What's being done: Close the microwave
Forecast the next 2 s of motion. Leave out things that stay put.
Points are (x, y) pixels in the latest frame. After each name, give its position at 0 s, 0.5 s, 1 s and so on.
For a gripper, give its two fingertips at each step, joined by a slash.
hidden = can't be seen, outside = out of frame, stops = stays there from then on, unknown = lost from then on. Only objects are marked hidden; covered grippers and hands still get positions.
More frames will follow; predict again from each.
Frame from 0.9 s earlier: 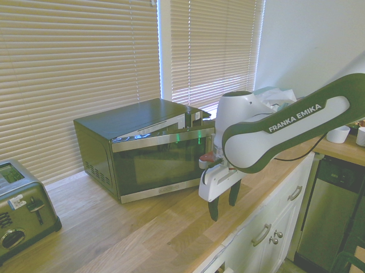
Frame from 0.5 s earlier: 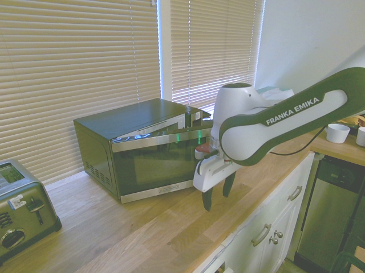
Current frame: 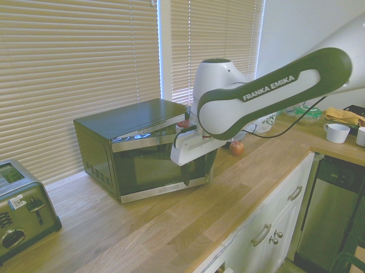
microwave door: (164, 163) (164, 163) (161, 161) (157, 159) (153, 158)
robot gripper: (187, 185)/(207, 173) (180, 165)/(199, 156) (172, 158)/(192, 150) (164, 152)/(185, 145) (157, 147)/(179, 140)

